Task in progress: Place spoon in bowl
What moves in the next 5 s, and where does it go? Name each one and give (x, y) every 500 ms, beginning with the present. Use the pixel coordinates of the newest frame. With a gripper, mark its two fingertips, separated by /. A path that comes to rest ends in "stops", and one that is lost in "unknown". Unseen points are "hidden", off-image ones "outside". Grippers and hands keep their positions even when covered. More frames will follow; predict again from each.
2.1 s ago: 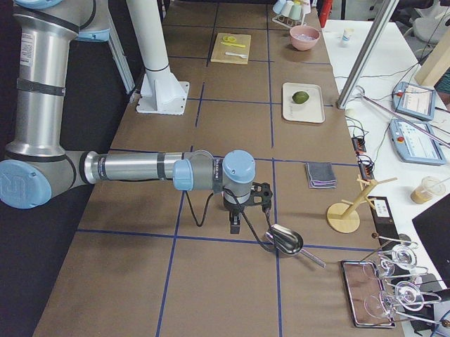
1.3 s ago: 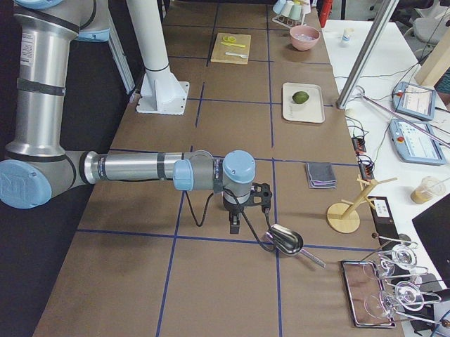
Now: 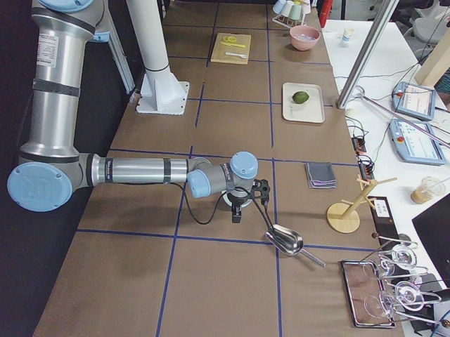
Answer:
green bowl: (237, 197) (237, 197) (237, 197) (246, 175) (254, 153) (251, 134) (249, 115) (247, 96) stops
robot's left gripper: outside outside outside outside outside outside outside outside (248, 1)/(245, 6) (246, 24)/(242, 29) (244, 44)/(239, 50)
robot's right gripper: (235, 198)/(235, 220) (235, 197)/(235, 217) (239, 199)/(238, 216) (243, 198)/(243, 200) (250, 152)/(250, 153) (244, 114)/(243, 114) (242, 104)/(242, 105) (244, 103)/(243, 104) (247, 97)/(244, 106) (259, 108)/(254, 124) (260, 132)/(257, 149)

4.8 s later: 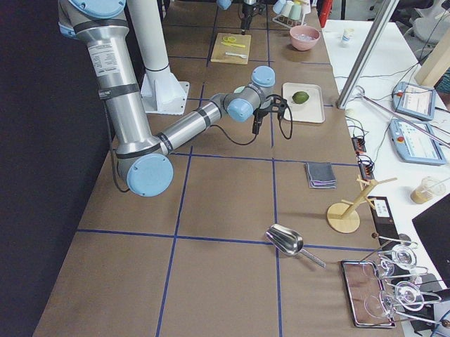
white spoon: (236, 55) (236, 55) (236, 55) (236, 55) (236, 55) (238, 59) (240, 65) (240, 74) (240, 83) (239, 92) (239, 93)
robot's left gripper: (244, 36)/(240, 42) (243, 50)/(237, 56) (241, 53)/(237, 58) (240, 54)/(237, 58) (238, 56)/(235, 59) (236, 56)/(235, 57) (240, 63)/(240, 64) (240, 80)/(240, 81) (243, 88)/(242, 90) (243, 90)/(242, 92) (250, 80)/(248, 86)
robot's right gripper: (261, 123)/(257, 140) (258, 137)/(256, 155) (258, 138)/(256, 156) (258, 138)/(256, 155) (257, 138)/(255, 155) (256, 137)/(254, 154) (256, 137)/(254, 154) (257, 138)/(254, 155) (257, 137)/(255, 155) (256, 137)/(254, 154) (258, 142)/(255, 159)

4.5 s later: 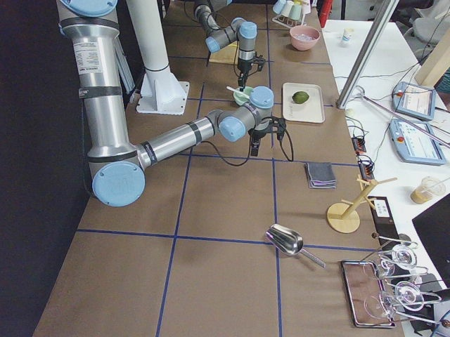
robot's left gripper: (243, 90)/(242, 92) (250, 80)/(248, 86) (259, 47)/(257, 54) (264, 9)/(261, 15) outside outside outside outside stops
robot's right gripper: (256, 137)/(254, 154) (258, 142)/(255, 160) (261, 160)/(260, 179) (253, 184)/(256, 205) (248, 206)/(251, 230) stops

